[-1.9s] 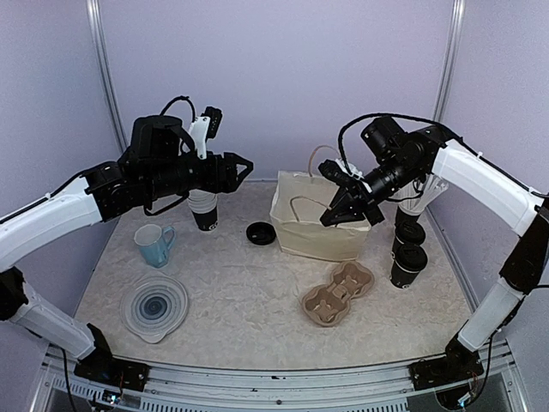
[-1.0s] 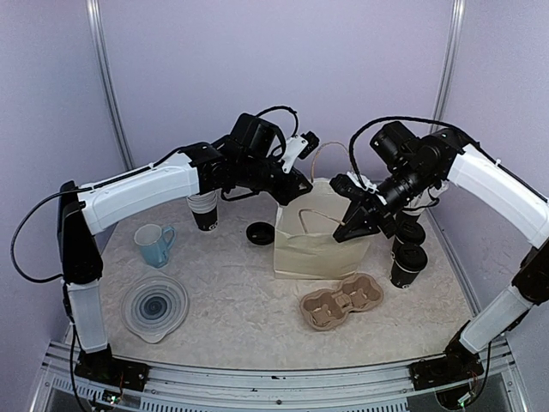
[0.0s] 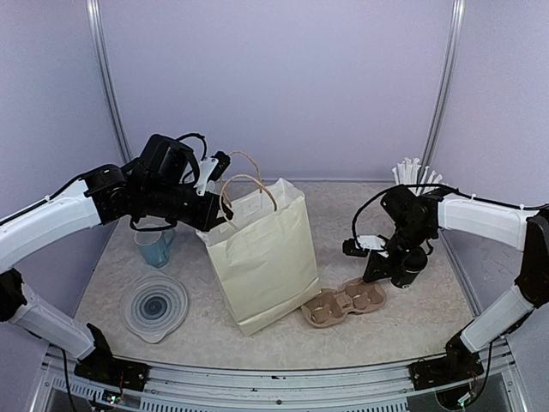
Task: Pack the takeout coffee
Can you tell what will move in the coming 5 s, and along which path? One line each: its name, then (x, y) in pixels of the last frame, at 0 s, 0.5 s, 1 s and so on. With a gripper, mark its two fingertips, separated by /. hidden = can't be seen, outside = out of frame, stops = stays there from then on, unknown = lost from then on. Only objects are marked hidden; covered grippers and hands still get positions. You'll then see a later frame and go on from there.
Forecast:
cream paper bag: (260, 256) (254, 243) (245, 250) (241, 255) (239, 255) (236, 254) (234, 253) (234, 253) (233, 253) (238, 251) (254, 251)
brown pulp cup carrier: (344, 303) (342, 302) (340, 269) (340, 269) (345, 270) (349, 269) (350, 266) (349, 266) (346, 257) (333, 194) (329, 151)
robot's left gripper: (230, 215)/(230, 215) (216, 206)/(216, 206) (204, 214)/(205, 214) (206, 218)/(208, 219) (205, 217)/(207, 218) (206, 219)/(210, 220) (206, 219)/(214, 221) (206, 217)/(216, 218) (207, 208)/(213, 209) (209, 201)/(210, 201) (232, 205)/(232, 205)
robot's right gripper: (365, 281)/(365, 280) (359, 287)/(359, 287) (329, 248)/(331, 242) (334, 248)/(337, 239) (351, 285)/(352, 280) (354, 264)/(358, 257) (349, 268)/(354, 259) (347, 270)/(352, 261) (346, 264)/(349, 259) (334, 193)/(336, 186) (340, 147)/(339, 136)

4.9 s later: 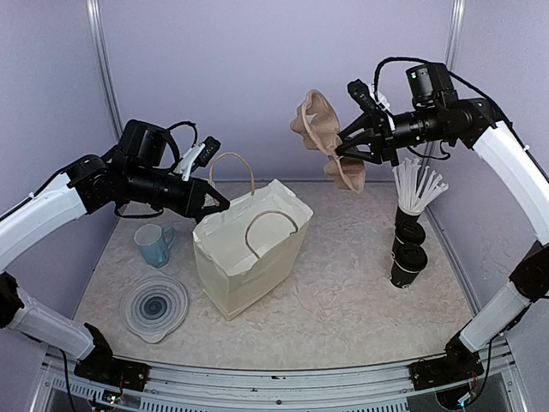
cream paper bag: (250, 249) (289, 272) (293, 271) (292, 270) (291, 270) (286, 270) (285, 269) (284, 267) (295, 271) stops
brown pulp cup carrier: (328, 142) (340, 223) (342, 219) (343, 218) (342, 219) (337, 224) (339, 219) (340, 178) (298, 180) (291, 210) (291, 213)
robot's left gripper: (227, 205)/(228, 205) (275, 221)/(275, 221) (283, 220)/(283, 220) (276, 216)/(276, 216) (274, 215)/(274, 215) (272, 214)/(272, 214) (268, 212)/(269, 212) (265, 211)/(265, 212) (282, 215)/(282, 216) (279, 211)/(286, 217) (242, 187)/(250, 193)
robot's right gripper: (337, 151)/(337, 141) (338, 163)/(334, 151) (343, 189)/(340, 176) (365, 216)/(363, 198) (357, 225)/(351, 206) (349, 235)/(343, 224) (348, 227)/(345, 220) (353, 191)/(351, 183) (313, 187)/(308, 177) (306, 225)/(301, 216) (303, 220)/(299, 211)

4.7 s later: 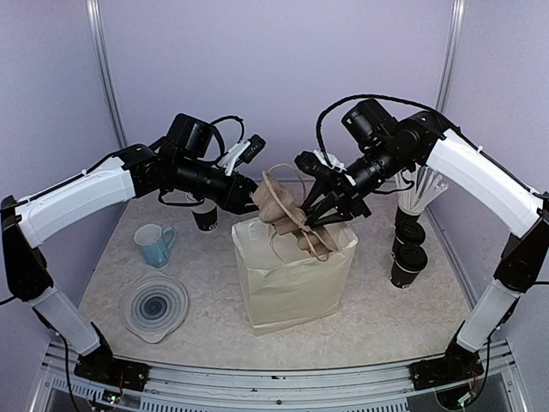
cream paper bag: (293, 274) (293, 274) (294, 275) (295, 275) (296, 279) (297, 285) (300, 290) (311, 288) (321, 284) stops
brown pulp cup carrier: (293, 215) (290, 210) (287, 205) (291, 201) (296, 207) (304, 223) (312, 239) (315, 254) (318, 261) (321, 264) (318, 275)
robot's left gripper: (262, 199)/(271, 204) (230, 202)/(236, 213) (259, 223)/(269, 243) (278, 232)/(287, 247) (294, 251)/(295, 254) (302, 253)/(311, 279) (222, 224)/(236, 245) (247, 272)/(254, 282) (243, 236)/(252, 244) (250, 228)/(259, 237) (240, 218)/(250, 227)
robot's right gripper: (306, 225)/(302, 216) (301, 217)/(298, 208) (300, 213)/(297, 204) (302, 211)/(300, 202) (307, 209)/(305, 201) (315, 228)/(311, 220) (321, 246)/(316, 237) (323, 256)/(317, 246) (329, 264)/(324, 255) (334, 267)/(330, 258) (328, 278)/(323, 268)

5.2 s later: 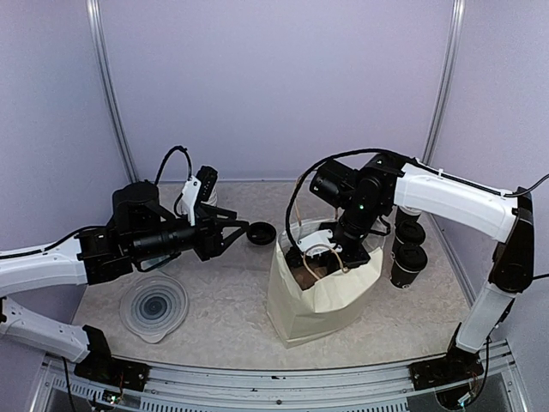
cream paper bag: (323, 282) (322, 286) (319, 284) (313, 265) (315, 294) (306, 293) (276, 261) stops
brown pulp cup carrier: (317, 280) (316, 296) hidden (305, 281) (303, 288) (302, 285) hidden hidden hidden hidden hidden
robot's left gripper: (236, 215)/(247, 225) (239, 192)/(255, 206) (282, 182)/(299, 195) (312, 182)/(312, 182) (332, 248)/(333, 249) (314, 210)/(315, 211) (297, 181)/(299, 182) (282, 183)/(295, 193) (281, 180)/(295, 192) (281, 181)/(296, 192) (281, 182)/(291, 189)
robot's right gripper: (329, 279)/(323, 268) (327, 275)/(316, 254) (326, 263)/(314, 240) (368, 187)/(363, 162) (377, 185)/(378, 165) (381, 201)/(383, 175) (404, 244)/(407, 222) (416, 263)/(418, 241) (412, 264)/(413, 242) stops

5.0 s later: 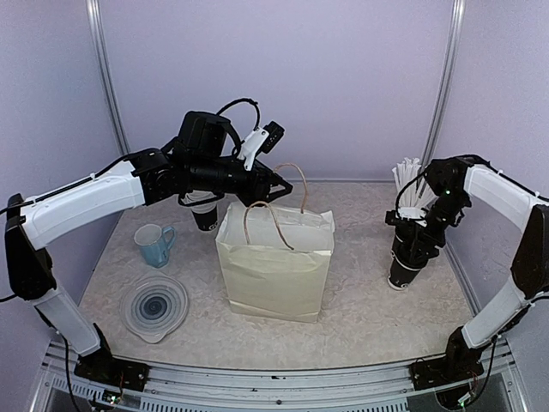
cream paper bag: (274, 261) (274, 261) (275, 261) (293, 249) (294, 255) (297, 261) (299, 265) (299, 269) stops
black lidded coffee cup: (407, 267) (378, 185) (332, 190) (313, 207) (318, 235) (300, 261) (294, 271) (305, 270) (313, 265) (310, 262) (299, 263)
robot's left gripper: (281, 182)/(291, 189) (289, 180)/(290, 181) (291, 178)/(291, 178) (289, 168)/(290, 168) (283, 166)/(293, 169) (236, 167)/(256, 175) (234, 207)/(251, 210) (267, 224)/(283, 229) (266, 227)/(282, 232) stops
robot's right gripper: (412, 261)/(413, 243) (399, 189)/(395, 164) (363, 190)/(351, 159) (332, 212)/(326, 182) (330, 240)/(322, 211) (320, 271)/(305, 240) (305, 281)/(291, 251) (328, 275)/(314, 243) (336, 278)/(322, 246) (328, 270)/(317, 240) (312, 274)/(299, 245)

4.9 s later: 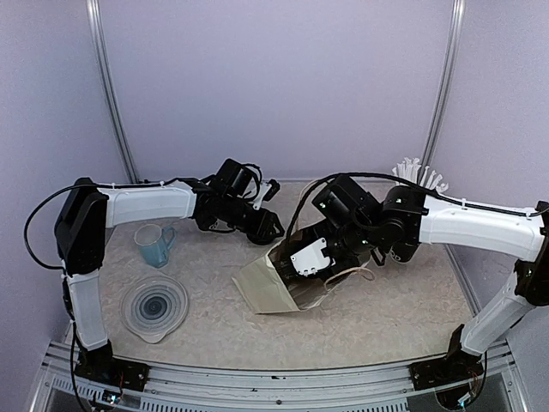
cream paper bag: (298, 270) (302, 278) (300, 290) (299, 278) (299, 278) (300, 278) (302, 276) (301, 272) (300, 270) stops
black lidded coffee cup: (300, 262) (287, 271) (297, 281) (302, 271) (303, 269) (305, 269) (312, 267) (318, 265) (315, 262) (314, 261) (311, 259)
robot's left gripper: (268, 229)/(282, 234) (259, 225)/(273, 228) (269, 227)/(282, 231) (264, 225)/(279, 231) (259, 180)/(273, 195) (274, 231)/(286, 250) (274, 243)/(286, 261) (274, 239)/(286, 257) (260, 172)/(272, 187) (273, 188)/(287, 193) (281, 213)/(295, 218)
robot's right gripper: (316, 274)/(304, 245) (292, 303)/(273, 272) (315, 305)/(297, 276) (323, 290)/(309, 261) (322, 291)/(308, 260) (322, 291)/(308, 260) (325, 289)/(313, 258) (328, 281)/(318, 251) (327, 270)/(318, 241) (328, 267)/(319, 238) (324, 268)/(315, 240)

